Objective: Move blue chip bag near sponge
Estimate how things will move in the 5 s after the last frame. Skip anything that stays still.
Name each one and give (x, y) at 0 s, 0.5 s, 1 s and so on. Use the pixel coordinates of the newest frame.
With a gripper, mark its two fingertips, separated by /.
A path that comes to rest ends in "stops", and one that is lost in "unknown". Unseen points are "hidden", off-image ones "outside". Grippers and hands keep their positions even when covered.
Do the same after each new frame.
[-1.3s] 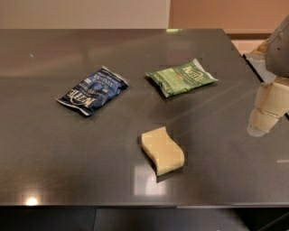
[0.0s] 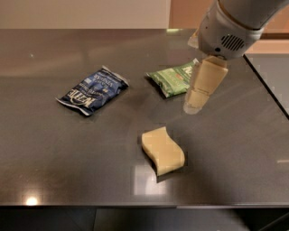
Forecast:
robot gripper: (191, 111)/(191, 43) (155, 102)/(159, 37) (126, 95)/(131, 34) (108, 92)/(106, 37) (98, 91)/(86, 42) (94, 92)/(73, 51) (96, 98)/(69, 62) (99, 104)/(69, 71) (102, 108)/(70, 79) (101, 108)/(76, 86) (99, 101)/(84, 88)

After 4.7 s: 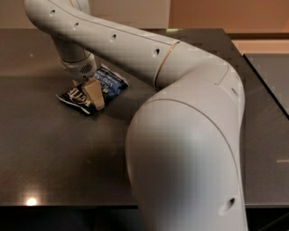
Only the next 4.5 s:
blue chip bag: (93, 90) (99, 86) (108, 79) (119, 70) (134, 71) (149, 77) (156, 85) (161, 93) (163, 100) (150, 116)
robot gripper: (100, 108)/(79, 89) (99, 97)/(87, 88) (105, 85)/(99, 80) (116, 75)/(111, 69) (131, 74)/(127, 68) (145, 78)/(142, 72) (151, 86)/(148, 79) (154, 93)/(151, 85) (156, 99)/(154, 91) (155, 111)/(151, 92)

